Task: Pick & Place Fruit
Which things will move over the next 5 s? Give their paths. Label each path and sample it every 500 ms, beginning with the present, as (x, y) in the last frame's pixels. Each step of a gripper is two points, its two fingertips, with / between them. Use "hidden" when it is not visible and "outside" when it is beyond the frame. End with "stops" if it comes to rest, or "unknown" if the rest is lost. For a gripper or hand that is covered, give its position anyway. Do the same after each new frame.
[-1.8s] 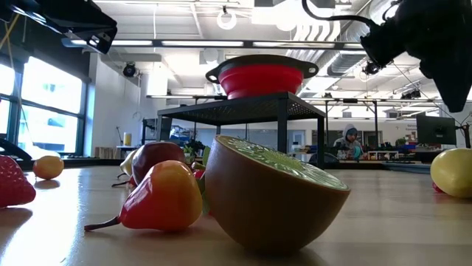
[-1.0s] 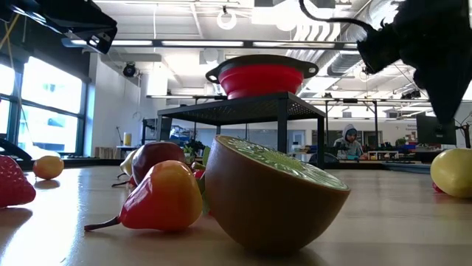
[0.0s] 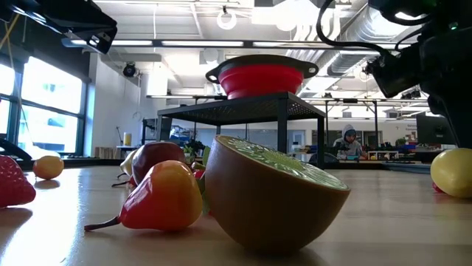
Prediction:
robot's right gripper: (467, 155)/(469, 160) outside (468, 157)/(468, 161) (470, 157)/(468, 161) (468, 157)/(467, 161) outside/(471, 173) (462, 169)/(461, 172) outside outside (449, 148)/(454, 152) (446, 163)/(450, 165)

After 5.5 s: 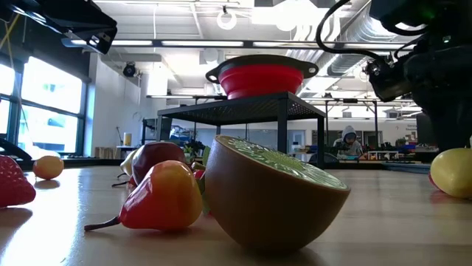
small red strawberry: (442, 177) (442, 177) (441, 177) (425, 156) (379, 100) (310, 27) (272, 21) (263, 29) hidden hidden hidden
robot's left gripper: (114, 25)/(112, 23) (114, 25)/(112, 24) (114, 25)/(112, 23) (114, 25)/(112, 24) (114, 25)/(112, 24) (114, 25)/(112, 24) (120, 19)/(118, 18) (130, 28)/(128, 27) stops
robot's right gripper: (447, 163)/(450, 165) (447, 163)/(450, 165) (447, 164)/(448, 164) (436, 153)/(436, 153) (383, 81)/(383, 81) (321, 13)/(321, 13) (286, 8)/(286, 8) (273, 17)/(273, 17) (261, 48)/(261, 48) (272, 67)/(272, 67) (272, 66)/(275, 67)

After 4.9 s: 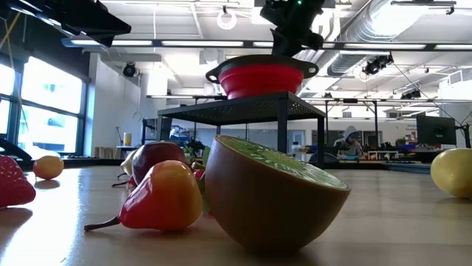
robot's right gripper: (271, 66)/(273, 67) (269, 50)/(272, 51) (305, 34)/(305, 34) (334, 17)/(334, 17) (398, 23)/(398, 24) (396, 30)/(383, 46) (413, 2)/(381, 36) (431, 49)/(390, 68) (461, 119)/(411, 122) outside/(435, 172) outside/(435, 183)

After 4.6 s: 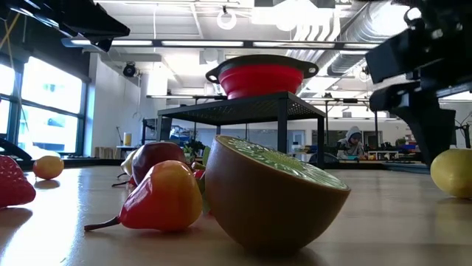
yellow lemon: (457, 173) (457, 173) (465, 171) (460, 148) (405, 39) hidden hidden hidden hidden (262, 13) hidden
robot's left gripper: (129, 33)/(128, 31) (128, 36)/(126, 35) (127, 37)/(126, 36) (127, 37)/(126, 36) (127, 36)/(126, 35) (127, 36)/(126, 35) (127, 37)/(126, 36) (134, 27)/(133, 26) (118, 32)/(117, 32) (112, 45)/(110, 45) (111, 47)/(110, 46)
robot's right gripper: outside/(436, 178) outside/(434, 183) outside/(444, 185) outside/(449, 174) (412, 34)/(387, 63) outside outside outside outside (249, 22)/(255, 30) (254, 58)/(260, 64)

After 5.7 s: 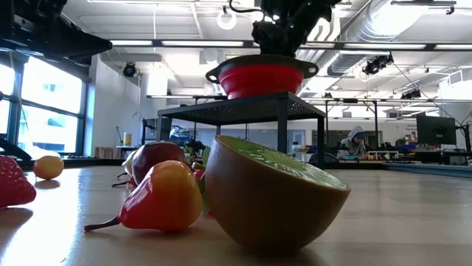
robot's right gripper: (253, 79)/(258, 87) (253, 71)/(257, 77) (272, 28)/(274, 35) (311, 17)/(310, 22) (346, 8)/(345, 13) (379, 1)/(377, 6) (412, 34)/(410, 39) (458, 16)/(457, 17) outside (457, 65)/(448, 73) outside/(453, 129)

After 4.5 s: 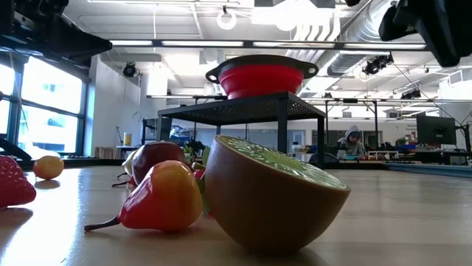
red-orange pear: hidden hidden hidden hidden hidden hidden hidden hidden hidden (447, 141) (400, 100)
robot's right gripper: (457, 65)/(448, 73) outside/(453, 129) outside/(463, 150) outside outside outside outside outside outside (414, 138)/(414, 138) (355, 92)/(355, 92)

